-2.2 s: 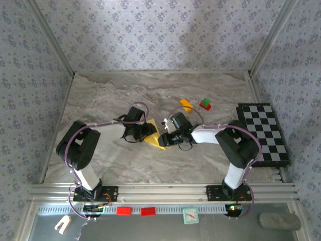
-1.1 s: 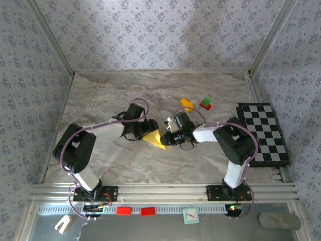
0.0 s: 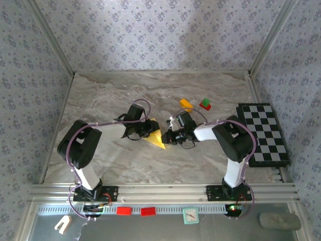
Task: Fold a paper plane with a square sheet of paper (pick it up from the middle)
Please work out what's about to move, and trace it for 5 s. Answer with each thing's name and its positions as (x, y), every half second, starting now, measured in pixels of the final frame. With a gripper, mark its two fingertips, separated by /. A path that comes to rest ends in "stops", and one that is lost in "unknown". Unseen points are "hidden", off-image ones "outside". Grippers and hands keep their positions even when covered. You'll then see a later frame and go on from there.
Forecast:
robot's left gripper: (156, 132)/(160, 129) (151, 131)/(154, 128) (150, 133)/(156, 129) (150, 134)/(157, 130) (150, 134)/(157, 131) (150, 135)/(156, 131) (150, 135)/(156, 132) (150, 135)/(156, 131) (150, 135)/(157, 131) (148, 133)/(156, 130) (153, 123)/(157, 121)
robot's right gripper: (161, 141)/(162, 142) (161, 141)/(162, 141) (161, 141)/(162, 142) (161, 141)/(162, 141) (164, 135)/(167, 136) (160, 139)/(162, 139) (160, 142)/(161, 142) (160, 143)/(162, 143) (160, 143)/(162, 143) stops

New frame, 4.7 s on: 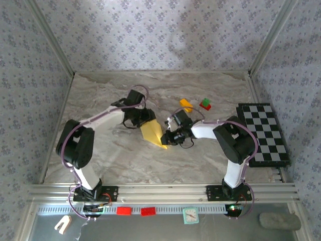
robot's left gripper: (147, 123)/(154, 119) (155, 129)/(158, 127) (159, 133)/(161, 132) (158, 133)/(160, 132) (157, 134)/(159, 133) stops
robot's right gripper: (161, 144)/(163, 144) (162, 144)/(164, 145) (162, 144)/(164, 145) (162, 144)/(164, 145) (162, 144)/(164, 144) (161, 135)/(162, 135) (161, 141)/(161, 141) (162, 142)/(162, 142) (169, 150)/(170, 150) (166, 141)/(166, 141) (163, 141)/(164, 141)

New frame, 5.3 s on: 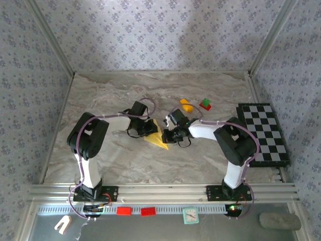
robot's left gripper: (155, 133)/(157, 132) (149, 128)/(151, 127) (138, 120)/(139, 119) (145, 115)/(146, 114) (149, 127)/(149, 127) (150, 127)/(150, 127) (150, 127)/(150, 127) (150, 127)/(150, 127) (151, 128)/(151, 128) (150, 127)/(152, 127) (142, 122)/(149, 116)
robot's right gripper: (164, 141)/(164, 141) (164, 140)/(164, 140) (164, 139)/(164, 139) (164, 139)/(164, 139) (164, 139)/(164, 139) (156, 135)/(156, 135) (155, 134)/(155, 134) (154, 134)/(154, 134) (165, 146)/(165, 146) (172, 147)/(174, 148) (164, 130)/(169, 131)

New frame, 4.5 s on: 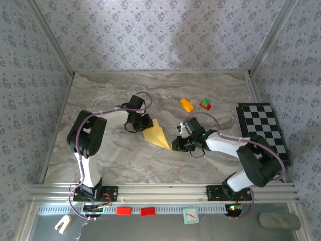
yellow folded paper: (155, 134) (155, 133) (154, 133) (154, 132) (153, 119) (153, 110) (154, 106) (151, 107) (140, 111) (138, 116) (143, 121)
robot's left gripper: (150, 127)/(152, 127) (142, 121)/(149, 116) (138, 130)/(145, 122) (139, 129)/(146, 121) (148, 119)/(153, 112) (155, 114)/(157, 110) (156, 111)/(157, 109) (153, 114)/(154, 114) (139, 115)/(139, 115) (137, 124)/(138, 124) (140, 128)/(144, 130)
robot's right gripper: (172, 148)/(174, 148) (164, 130)/(169, 131) (161, 132)/(163, 133) (161, 131)/(161, 131) (159, 114)/(160, 114) (158, 109)/(158, 109) (159, 107)/(159, 107) (166, 105)/(169, 108) (184, 110)/(191, 113) (189, 112)/(198, 116) (191, 113)/(199, 116)

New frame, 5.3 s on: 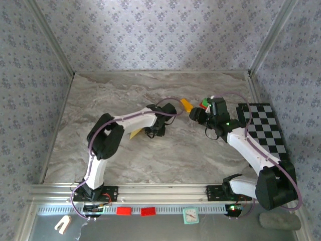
yellow folded paper: (146, 125) (146, 125) (146, 126) (152, 126) (158, 130) (159, 130) (158, 131) (158, 131) (159, 130) (162, 130) (168, 128)
robot's left gripper: (150, 132)/(156, 133) (154, 131)/(163, 130) (142, 127)/(151, 124) (147, 129)/(156, 125) (154, 133)/(159, 130) (154, 134)/(158, 131) (154, 135)/(157, 132) (154, 134)/(158, 131) (154, 134)/(158, 130) (149, 129)/(158, 125) (151, 134)/(163, 139)
robot's right gripper: (192, 113)/(200, 117) (191, 113)/(199, 117) (187, 115)/(195, 119) (178, 122)/(185, 127) (168, 135)/(173, 139) (166, 136)/(170, 139) (165, 135)/(168, 138) (162, 131)/(165, 134) (162, 133)/(163, 134) (167, 130)/(167, 130) (172, 129)/(173, 129)

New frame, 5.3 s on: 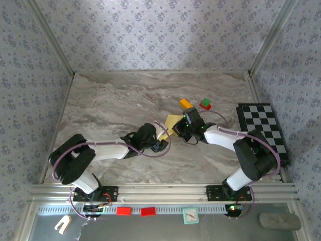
robot's left gripper: (158, 133)/(166, 141) (162, 135)/(167, 142) (163, 136)/(166, 140) (164, 137)/(165, 139) stops
robot's right gripper: (174, 130)/(174, 130) (174, 130)/(174, 130) (173, 129)/(174, 132) (174, 128)/(179, 136) (179, 125)/(184, 133) (181, 124)/(186, 132) (176, 124)/(182, 133) (173, 127)/(179, 135) (174, 132)/(177, 136) (175, 132)/(175, 132) (174, 132)/(174, 132)

